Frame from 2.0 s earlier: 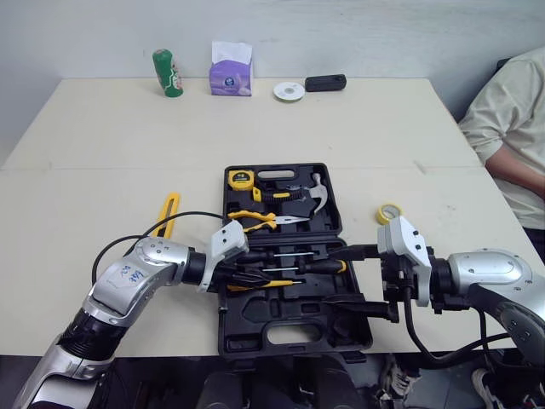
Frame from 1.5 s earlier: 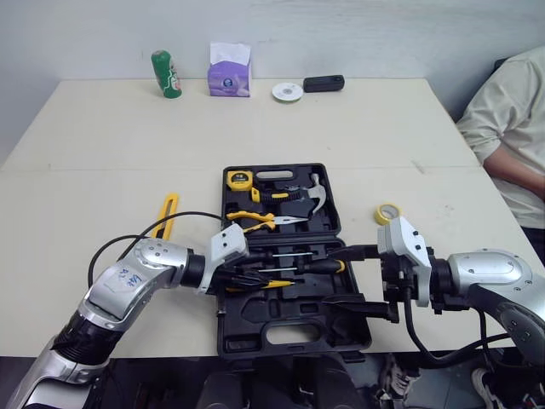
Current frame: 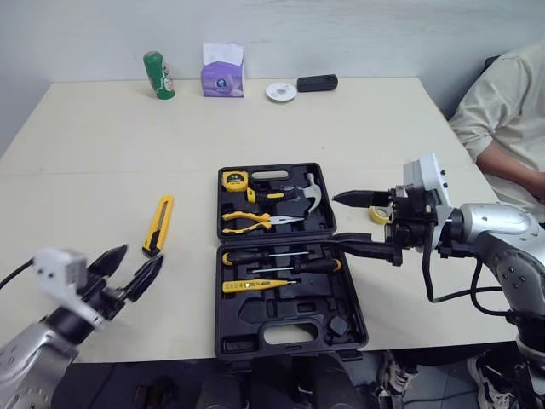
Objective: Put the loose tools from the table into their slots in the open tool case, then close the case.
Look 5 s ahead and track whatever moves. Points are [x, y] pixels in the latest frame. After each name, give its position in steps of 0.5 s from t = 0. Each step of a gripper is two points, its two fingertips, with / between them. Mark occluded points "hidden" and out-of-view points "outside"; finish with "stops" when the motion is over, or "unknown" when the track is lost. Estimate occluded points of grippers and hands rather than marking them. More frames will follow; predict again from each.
yellow utility knife: [164, 223] [164, 223] [164, 223] [165, 221] [166, 215] [168, 209] [220, 222] [285, 278] [292, 302] [291, 304] [290, 307]
left gripper: [127, 245]/[163, 255] [89, 281]/[133, 280] [125, 243]/[163, 248] [146, 228]/[179, 234] [152, 224]/[177, 229] [159, 219]/[175, 224] [207, 225]/[217, 239] [267, 269]/[272, 293] [279, 290]/[281, 312] [282, 295]/[283, 311] [285, 300]/[284, 310]
right gripper: [332, 198]/[320, 243] [327, 196]/[323, 239] [328, 204]/[321, 249] [332, 211]/[321, 258] [336, 212]/[323, 259] [339, 213]/[325, 260] [354, 231]/[343, 278] [368, 261]/[362, 310] [368, 273]/[361, 321] [361, 272]/[354, 322] [355, 272]/[347, 323]

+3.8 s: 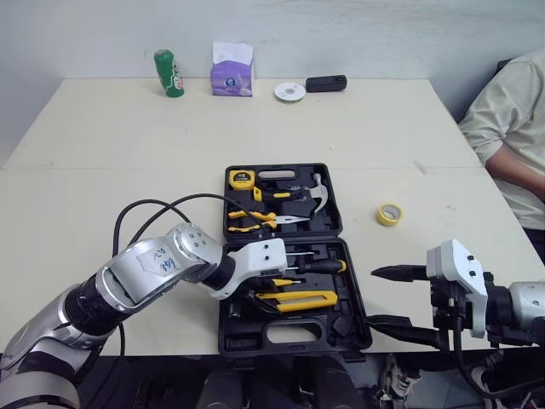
left gripper: [278, 288]/[280, 312] [281, 293]/[282, 311] [284, 298]/[284, 310] [287, 303]/[285, 309] [286, 309]/[284, 314] [270, 298]/[273, 308] [197, 239]/[215, 267] [136, 234]/[161, 257] [196, 206]/[213, 242] [249, 195]/[258, 239] [277, 193]/[283, 241]
right gripper: [370, 273]/[364, 320] [364, 272]/[357, 322] [357, 272]/[350, 323] [351, 272]/[342, 324] [350, 270]/[342, 321] [360, 263]/[349, 309] [426, 239]/[400, 266] [505, 238]/[472, 261] [470, 204]/[447, 235] [409, 199]/[402, 223] [384, 203]/[383, 225]

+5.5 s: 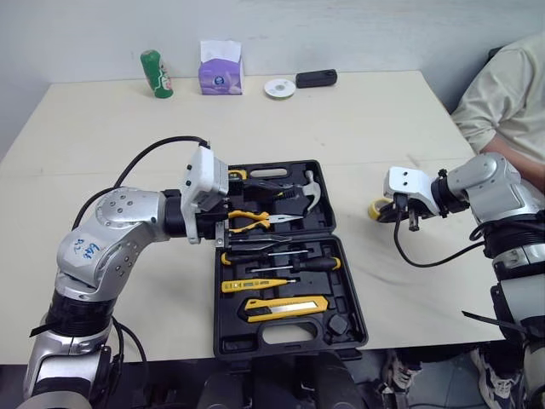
yellow tape roll: [381, 210] [347, 269] [342, 314] [342, 323] stops
left gripper: [286, 189]/[291, 239] [286, 242]/[286, 296] [284, 280]/[279, 337] [284, 285]/[279, 342] [285, 285]/[280, 341] [285, 285]/[281, 341] [283, 286]/[278, 343] [279, 283]/[274, 340] [278, 274]/[272, 330] [225, 241]/[230, 273] [217, 238]/[220, 253]
right gripper: [379, 210]/[377, 219] [350, 271]/[348, 282] [346, 317]/[344, 328] [345, 328]/[344, 339] [337, 325]/[336, 334] [328, 320]/[328, 328] [327, 319]/[328, 325] [329, 319]/[329, 325] [333, 319]/[334, 326] [365, 249]/[365, 255] [353, 232]/[354, 237]

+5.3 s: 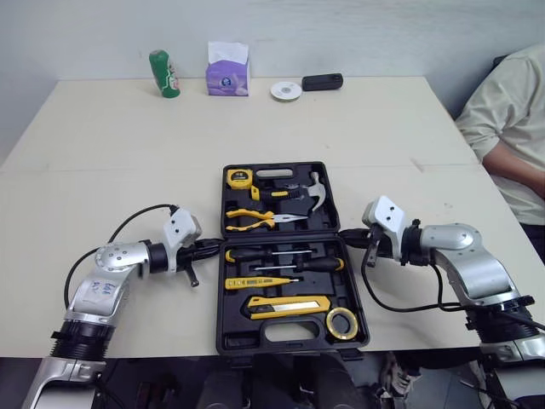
yellow voltage tester pen: [260, 282] [257, 263] [257, 263] [257, 263] [257, 264] [254, 264] [257, 245] [258, 225] [258, 225] hidden hidden
yellow utility knife: [286, 307] [282, 285] [282, 285] [282, 285] [281, 286] [280, 285] [282, 264] [280, 245] [280, 245] hidden hidden
yellow tape roll: [341, 324] [334, 302] [334, 302] [334, 302] [334, 302] [333, 299] [334, 276] [329, 257] [329, 257] hidden hidden
black plastic tool case: [288, 259] [284, 243] [284, 243] [284, 243] [283, 243] [281, 241] [284, 210] [285, 193] [289, 220] [292, 227] [296, 233]
left gripper: [221, 242]/[221, 248] [225, 226]/[224, 232] [221, 219]/[220, 224] [225, 193]/[224, 199] [228, 199]/[228, 207] [230, 203]/[228, 210] [227, 184]/[226, 191] [215, 175]/[222, 187] [195, 200]/[208, 216] [180, 202]/[186, 211] [175, 201]/[175, 206]
right gripper: [338, 233]/[339, 238] [337, 222]/[338, 227] [339, 217]/[339, 222] [329, 186]/[329, 191] [322, 191]/[323, 198] [321, 194]/[322, 201] [327, 177]/[326, 184] [342, 165]/[333, 178] [360, 195]/[344, 213] [374, 244]/[366, 256] [382, 284]/[381, 289]

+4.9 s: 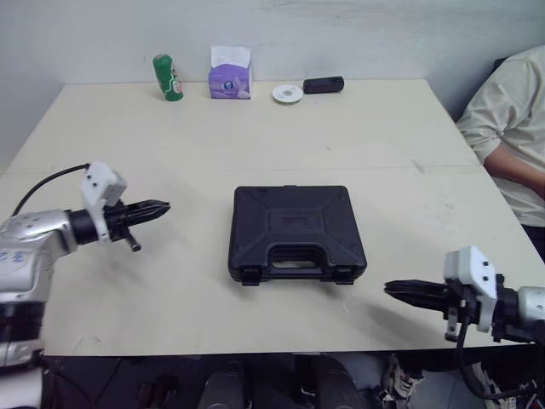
black plastic tool case: [295, 233] [298, 233] [300, 233] [310, 238] [320, 244] stops
left gripper: [169, 203]/[169, 207] [199, 195]/[200, 200] [230, 187]/[230, 192] [241, 208]/[240, 213] [242, 222]/[241, 226] [339, 210]/[338, 214] [355, 220]/[353, 225] [359, 222]/[357, 227] [363, 225]/[361, 230] [355, 233]/[353, 237] [330, 249]/[327, 253]
right gripper: [385, 284]/[384, 290] [372, 283]/[371, 289] [359, 282]/[358, 288] [362, 272]/[361, 277] [392, 272]/[391, 276] [397, 259]/[396, 263] [393, 255]/[392, 259] [392, 249]/[391, 253] [391, 244]/[390, 248] [385, 252]/[384, 257] [373, 281]/[372, 287]

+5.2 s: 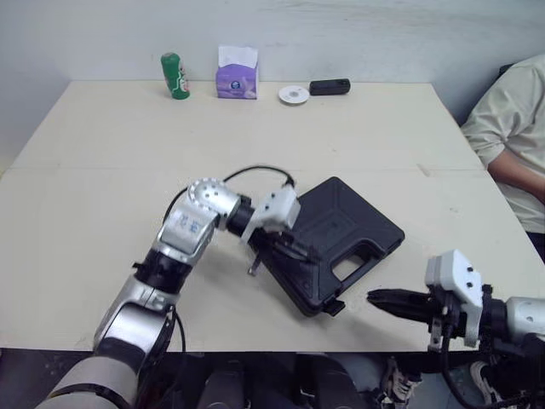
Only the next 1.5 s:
left gripper: [319, 255]/[317, 260] [320, 287]/[317, 292] [311, 278]/[308, 284] [302, 268]/[299, 275]
right gripper: [368, 293]/[367, 299] [341, 314]/[341, 320] [350, 295]/[349, 301] [359, 275]/[358, 282]

